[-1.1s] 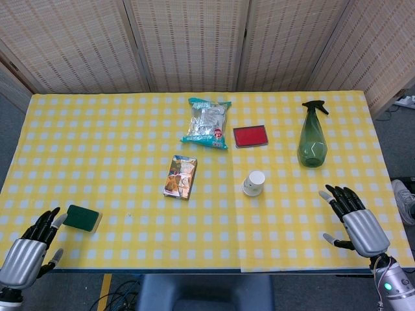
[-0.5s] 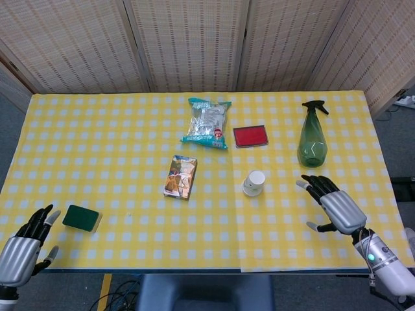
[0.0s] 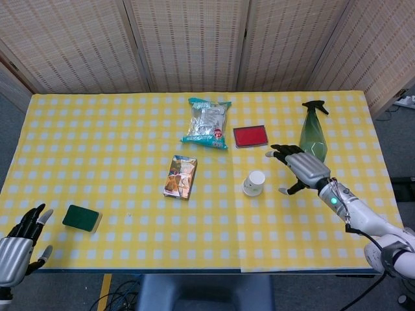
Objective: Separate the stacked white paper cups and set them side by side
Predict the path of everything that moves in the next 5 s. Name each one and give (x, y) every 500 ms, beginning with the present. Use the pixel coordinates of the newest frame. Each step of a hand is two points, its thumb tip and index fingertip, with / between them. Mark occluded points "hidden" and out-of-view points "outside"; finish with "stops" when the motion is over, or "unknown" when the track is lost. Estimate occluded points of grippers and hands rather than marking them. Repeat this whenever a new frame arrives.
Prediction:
white paper cup: (254, 183) (254, 183) (254, 183) (254, 183) (254, 180) (254, 176) (245, 175) (229, 181) (224, 184) stops
left robot hand: (51, 247)/(52, 211) (45, 246)/(45, 209) (45, 245)/(44, 209) (44, 245)/(43, 208) (46, 245)/(45, 209) (49, 245)/(49, 210) (51, 247)/(53, 210) (49, 247)/(50, 211) (45, 247)/(45, 211) stops
right robot hand: (279, 190)/(267, 155) (265, 187)/(250, 156) (263, 189)/(250, 162) (262, 188)/(249, 167) (262, 185)/(251, 166) (263, 182)/(251, 162) (255, 180)/(243, 160) (239, 186)/(227, 167) (232, 188)/(220, 171) (232, 190)/(221, 173) (233, 191)/(220, 168)

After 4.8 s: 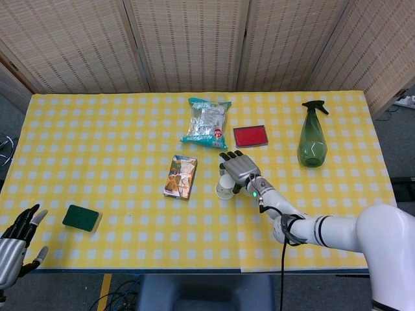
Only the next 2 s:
left robot hand: (47, 247)/(46, 211) (45, 248)/(45, 212) (49, 248)/(51, 211) (47, 241)/(47, 205) (55, 241)/(57, 206)
right robot hand: (233, 190)/(222, 174) (235, 191)/(217, 156) (271, 196)/(255, 153) (323, 220)/(321, 174) (327, 225)/(327, 181)

